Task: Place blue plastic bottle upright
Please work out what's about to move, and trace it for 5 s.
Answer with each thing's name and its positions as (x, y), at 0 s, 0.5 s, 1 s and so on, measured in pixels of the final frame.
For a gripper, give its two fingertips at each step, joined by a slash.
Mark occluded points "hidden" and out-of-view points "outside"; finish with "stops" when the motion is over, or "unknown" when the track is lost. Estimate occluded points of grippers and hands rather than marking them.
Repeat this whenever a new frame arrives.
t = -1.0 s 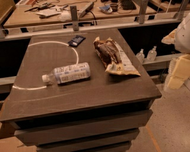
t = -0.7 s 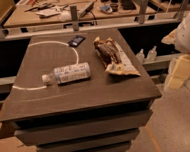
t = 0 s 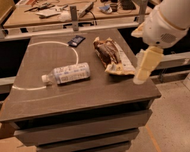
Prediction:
clear plastic bottle with blue label: (68, 74) (68, 74) (69, 73) (68, 73) (68, 74) (68, 74) (68, 74) (68, 71) (64, 63) (66, 46) (68, 40)
robot gripper: (138, 82)/(133, 34) (117, 79)/(111, 35) (96, 79)/(91, 39) (85, 82)/(81, 44) (73, 86)/(70, 50) (66, 89)/(64, 55) (65, 88)/(64, 57) (65, 82)/(63, 61) (61, 73)/(61, 56) (61, 54)/(62, 38) (61, 45)/(62, 31)

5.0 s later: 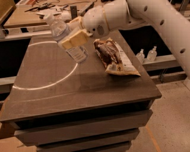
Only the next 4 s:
clear plastic bottle with blue label: (68, 40) (68, 47) (68, 55) (68, 60) (69, 61) (69, 61) (70, 62) (72, 63) (75, 61)
robot gripper: (61, 45)/(62, 31) (61, 52)/(62, 38) (62, 59)/(62, 45) (62, 64)/(63, 50) (63, 66)/(64, 52) (67, 70)/(68, 52) (78, 75)/(78, 49) (88, 78)/(89, 46) (97, 76)/(99, 45)

